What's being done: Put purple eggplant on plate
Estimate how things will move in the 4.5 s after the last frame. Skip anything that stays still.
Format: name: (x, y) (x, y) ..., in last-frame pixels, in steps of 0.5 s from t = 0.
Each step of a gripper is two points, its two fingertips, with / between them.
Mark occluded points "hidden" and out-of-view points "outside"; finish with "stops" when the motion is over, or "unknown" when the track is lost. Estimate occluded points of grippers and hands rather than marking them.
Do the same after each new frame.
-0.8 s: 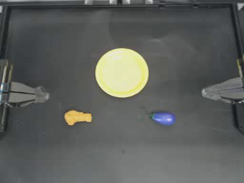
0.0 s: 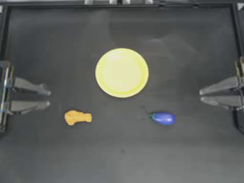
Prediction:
purple eggplant: (163, 118) (163, 118) (163, 118) (163, 118) (163, 118) (163, 118) (163, 118) (157, 111) (151, 104) (148, 99)
left gripper: (50, 93)/(50, 103) (50, 84)/(49, 106) (50, 78)/(49, 107) (50, 77)/(50, 105) (50, 76)/(50, 104) (50, 77)/(50, 105) stops
right gripper: (200, 93)/(201, 99) (196, 83)/(197, 102) (187, 81)/(188, 106) (176, 90)/(175, 113) (170, 100)/(169, 125) (166, 106)/(165, 129) (163, 108)/(161, 131) (157, 102)/(156, 121) (151, 96)/(150, 111) (148, 93)/(148, 106)

